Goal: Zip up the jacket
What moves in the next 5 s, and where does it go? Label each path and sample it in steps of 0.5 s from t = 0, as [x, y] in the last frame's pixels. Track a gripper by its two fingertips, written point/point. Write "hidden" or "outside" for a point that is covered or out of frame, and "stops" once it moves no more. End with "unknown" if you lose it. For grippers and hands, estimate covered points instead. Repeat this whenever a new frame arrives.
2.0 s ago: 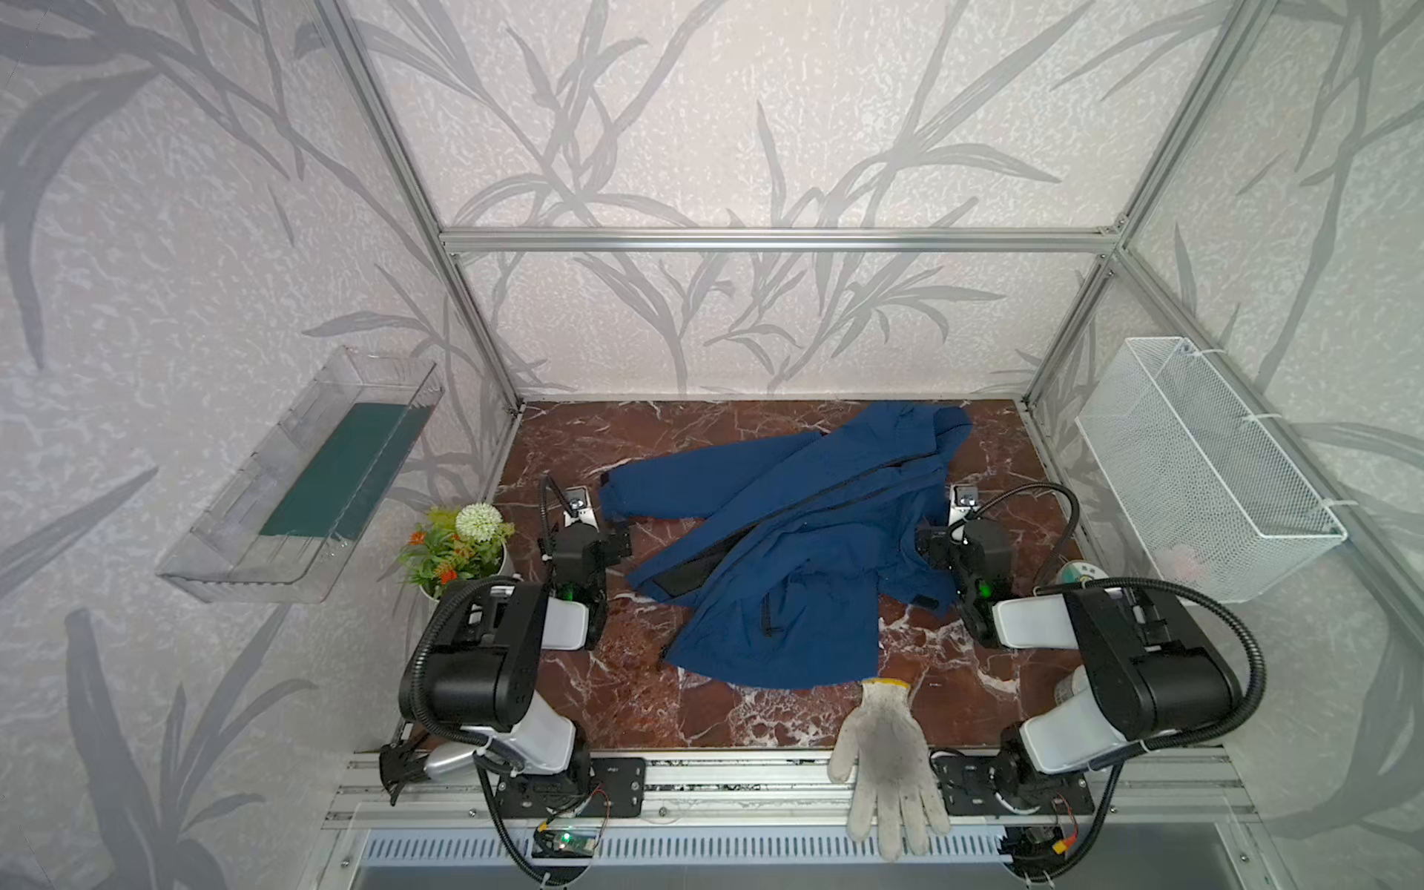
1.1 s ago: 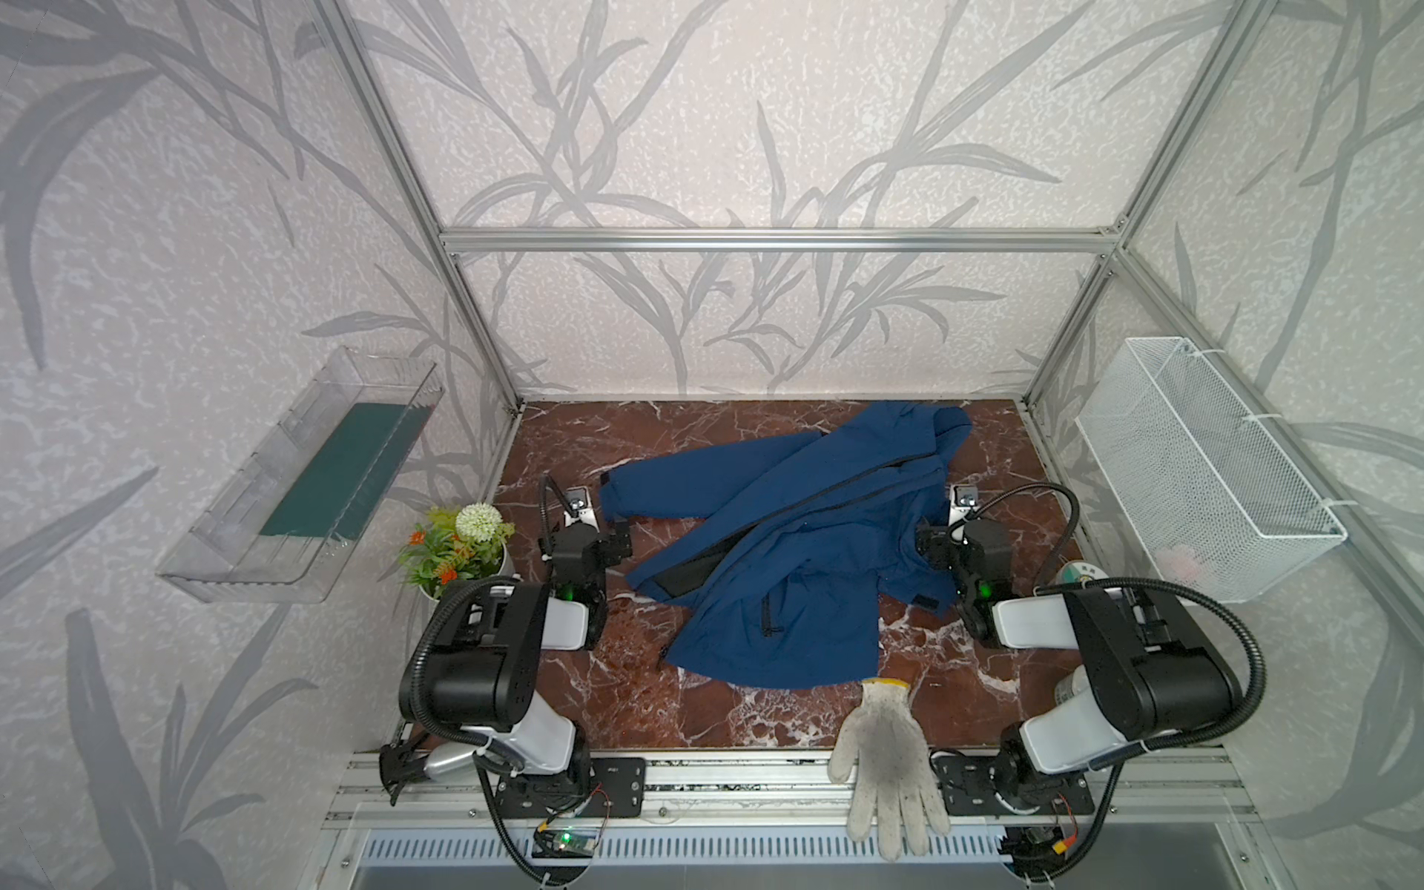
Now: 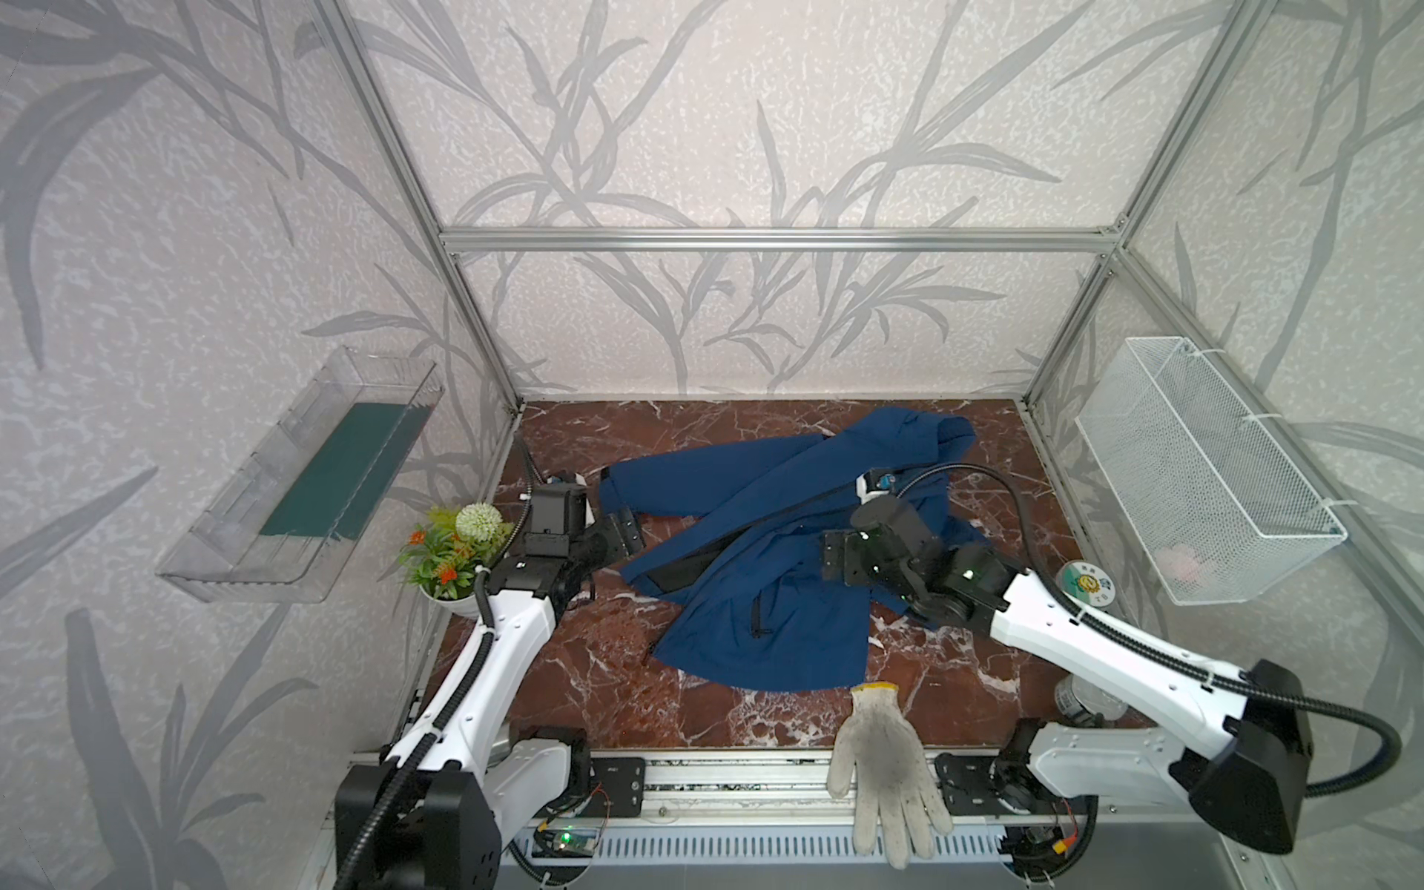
left gripper: [625, 514]/[641, 545] [609, 516]/[625, 540] [595, 510]/[611, 527] [592, 507]/[607, 523] [592, 507]/[607, 523] [600, 509]/[616, 525] [638, 528]/[647, 538] [650, 521]/[656, 528] [652, 525]/[654, 532] stops
right gripper: [823, 576]/[825, 534] [702, 592]/[706, 557] [637, 591]/[643, 563] [625, 587]/[631, 567] [625, 583]/[630, 571] [650, 585]/[653, 576] [662, 566]/[665, 558] [668, 568]/[670, 559] [668, 572]/[670, 563] [668, 561]/[670, 553] [664, 552]/[666, 543]

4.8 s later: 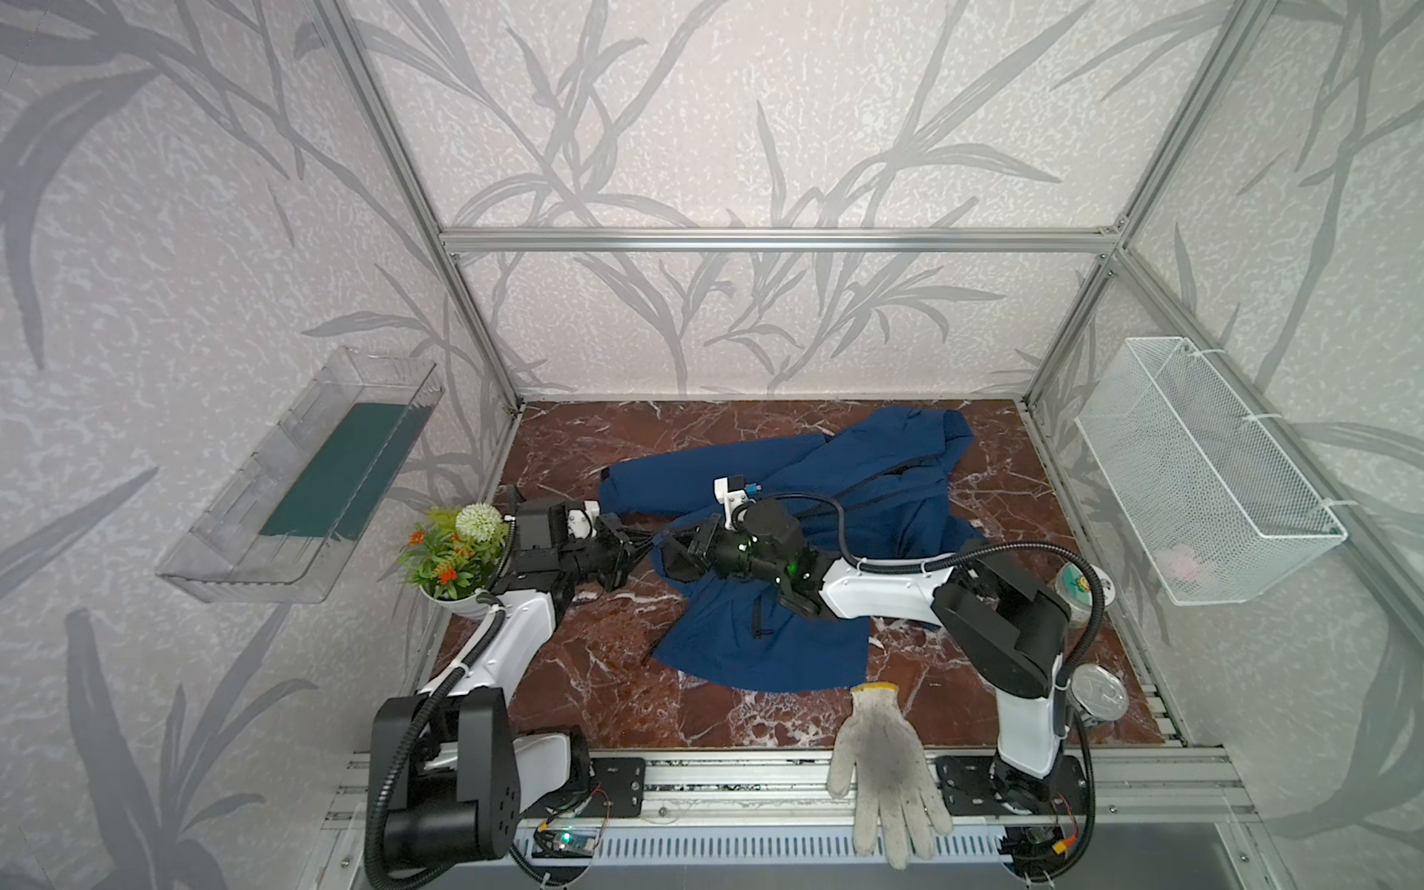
left gripper: [652, 534]/[654, 541] [651, 534]/[653, 541] [652, 530]/[654, 536] [656, 522]/[659, 529] [654, 527]/[656, 534] [646, 534]/[648, 540] [628, 529]/[630, 535] stops
right gripper: [663, 554]/[665, 545] [664, 549]/[667, 540] [665, 547]/[668, 538] [665, 550]/[667, 541] [663, 555]/[666, 541] [661, 571]/[667, 543] [652, 627]/[655, 596] [629, 639]/[623, 606] [621, 637]/[610, 605] stops

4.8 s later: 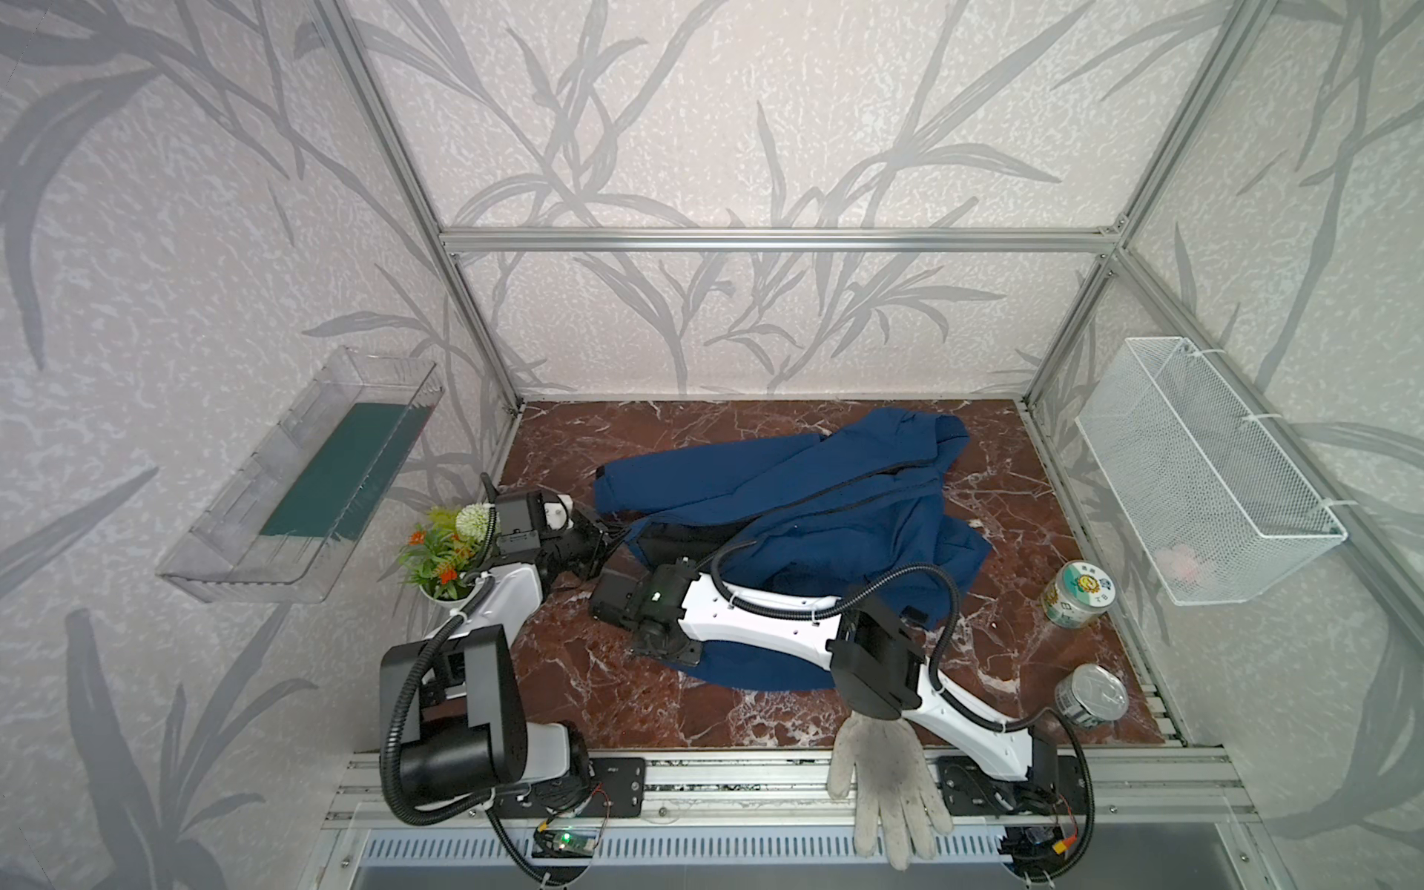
blue jacket with black lining: [799, 543] [799, 540] [801, 538] [811, 527] [822, 515] [820, 513] [810, 507] [801, 496] [799, 485] [792, 514] [783, 494]
left gripper: [625, 527]/[627, 534] [615, 531]/[618, 538] [616, 534]/[618, 541] [653, 523]/[655, 530] [715, 483]/[719, 489] [747, 427]/[753, 432] [765, 374]/[772, 378] [756, 318]/[763, 323] [754, 294]/[761, 298] [736, 369]/[743, 374] [711, 351]/[718, 356]
right gripper: [623, 636]/[610, 610] [627, 639]/[617, 618] [655, 642]/[647, 627] [725, 611]/[723, 601] [795, 525]/[799, 517] [827, 468]/[831, 461] [843, 436]/[848, 429] [839, 380]/[843, 374] [863, 341]/[870, 336] [863, 403]/[870, 396] [855, 390]/[861, 382]

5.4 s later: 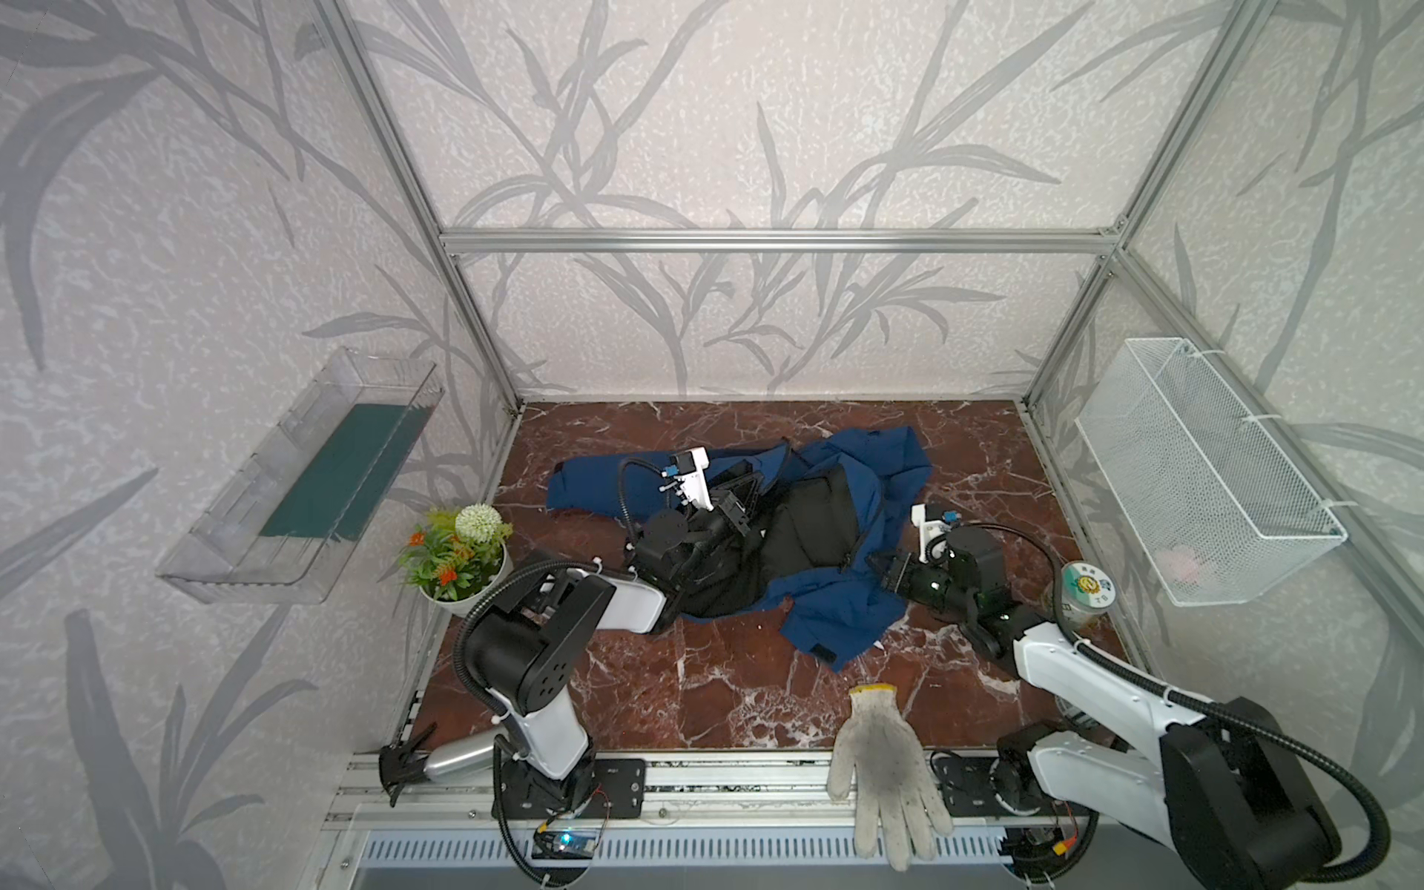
right gripper: [874, 570]/[879, 556] [868, 574]/[872, 561] [861, 574]/[866, 561] [848, 556]/[852, 543] [842, 549]/[847, 538] [847, 548]/[852, 536] [879, 549]/[884, 534] [884, 535]/[888, 523] [876, 514]/[881, 505] [862, 500]/[867, 493] [824, 496]/[829, 490]

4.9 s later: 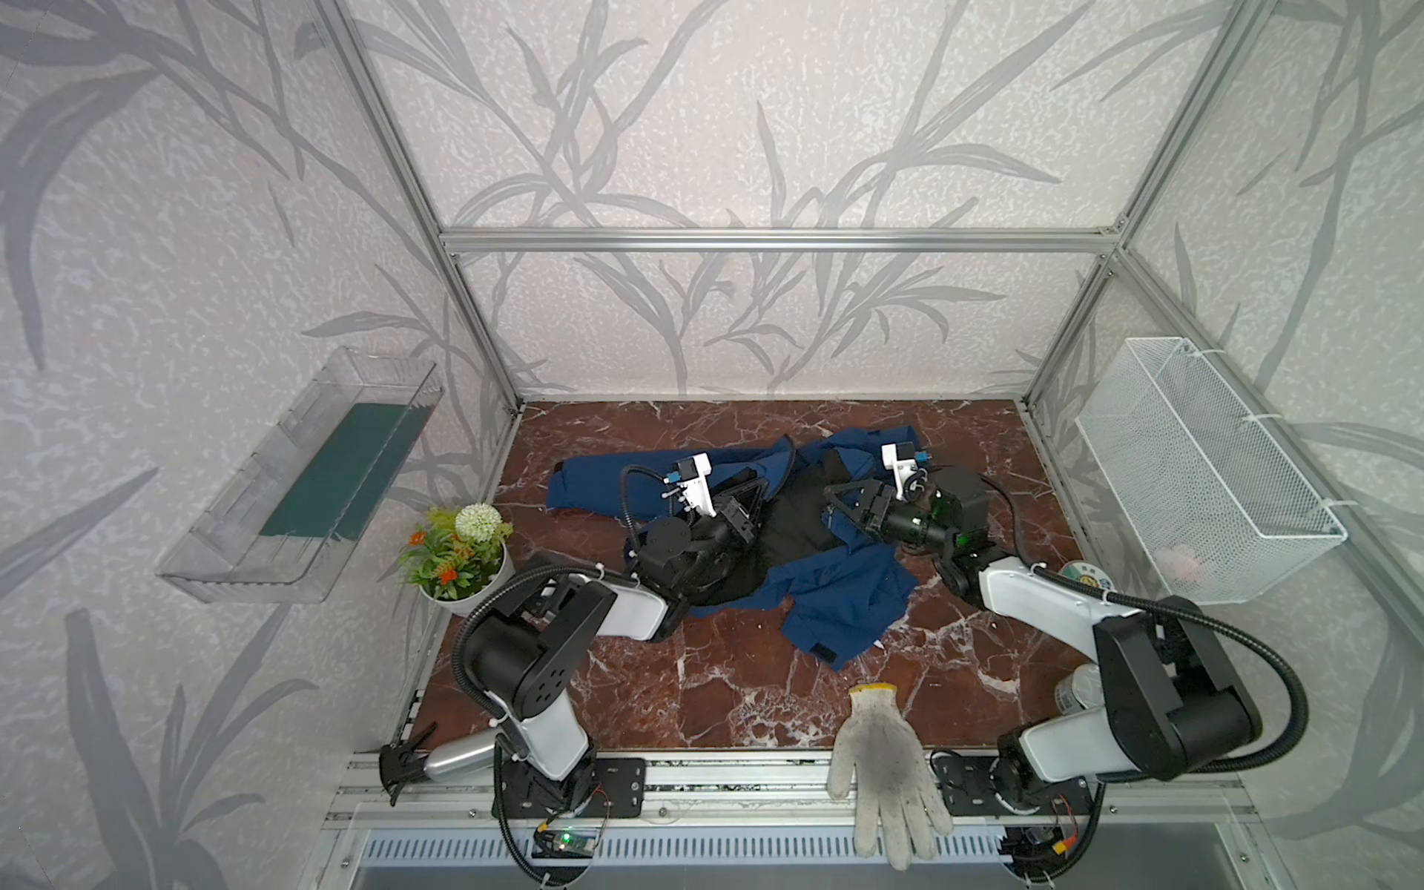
left gripper: [754, 476]/[761, 483] [754, 476]/[761, 483] [754, 476]/[761, 483] [758, 463]/[765, 469] [760, 453]/[766, 458] [755, 452]/[762, 458] [723, 460]/[727, 467] [697, 486]/[701, 492] [677, 505]/[682, 512] stops
right gripper: [825, 496]/[830, 489] [817, 498]/[822, 492] [812, 489]/[817, 483] [819, 484]/[823, 476] [840, 484]/[844, 475] [902, 497]/[904, 488] [945, 468]/[946, 459] [779, 525]/[775, 516] [742, 524]/[739, 515] [736, 526]/[733, 517] [730, 529]/[727, 520]

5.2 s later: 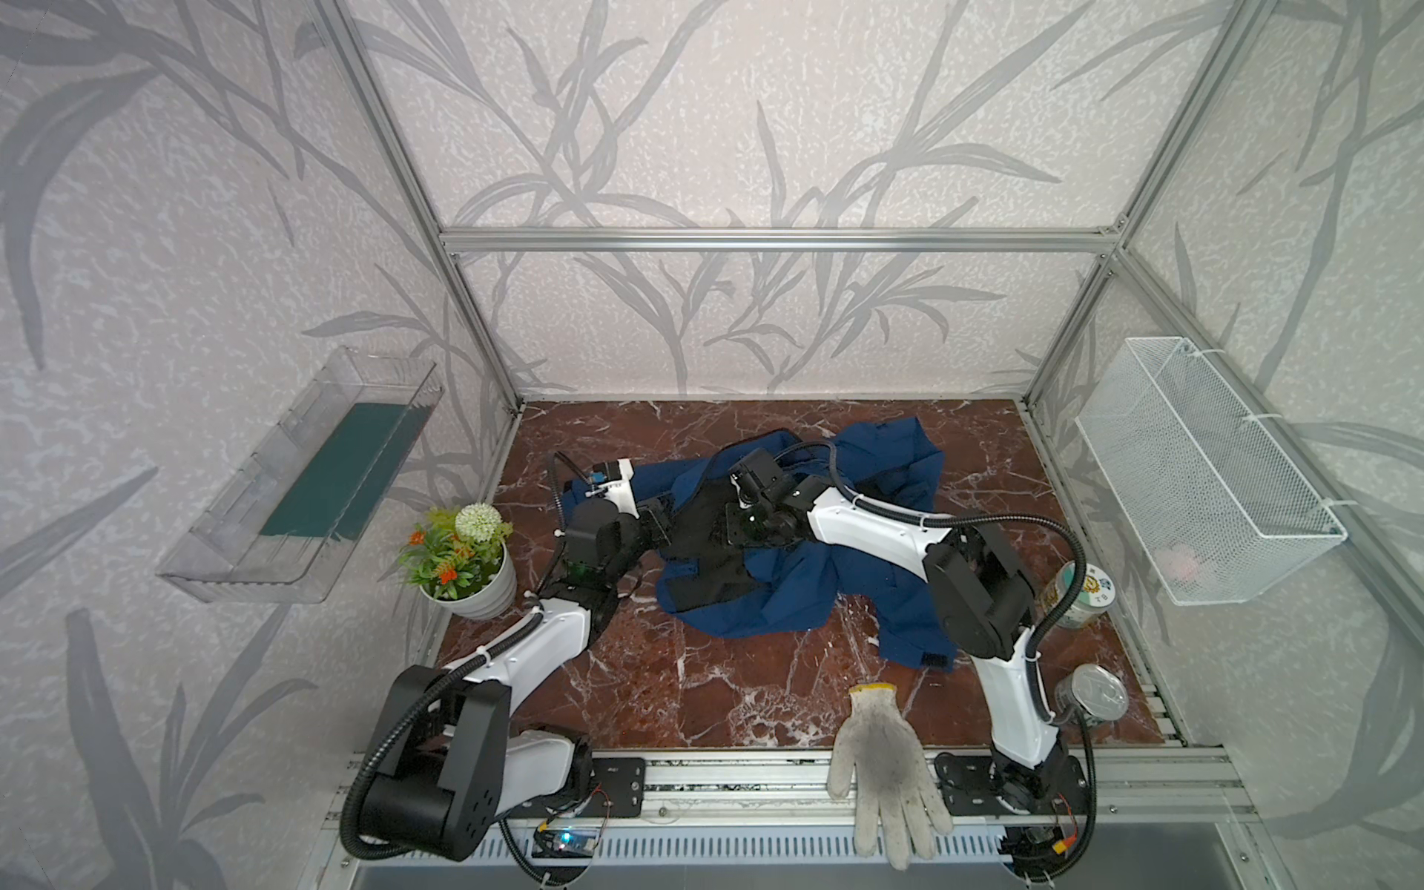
left gripper: [665, 505]/[670, 512] [665, 505]/[670, 512] [658, 499]/[663, 506] [654, 486]/[658, 493] [666, 472]/[671, 479] [716, 458]/[722, 465] [752, 462]/[758, 468] [759, 451]/[766, 456] stops
right gripper: [728, 530]/[725, 521] [724, 526]/[722, 517] [722, 522]/[720, 513] [735, 521]/[733, 512] [753, 521]/[752, 513] [767, 526]/[769, 520] [790, 536]/[792, 530] [790, 526]/[793, 519] [788, 507]/[792, 500] [782, 500]/[787, 493] [781, 496]/[785, 489]

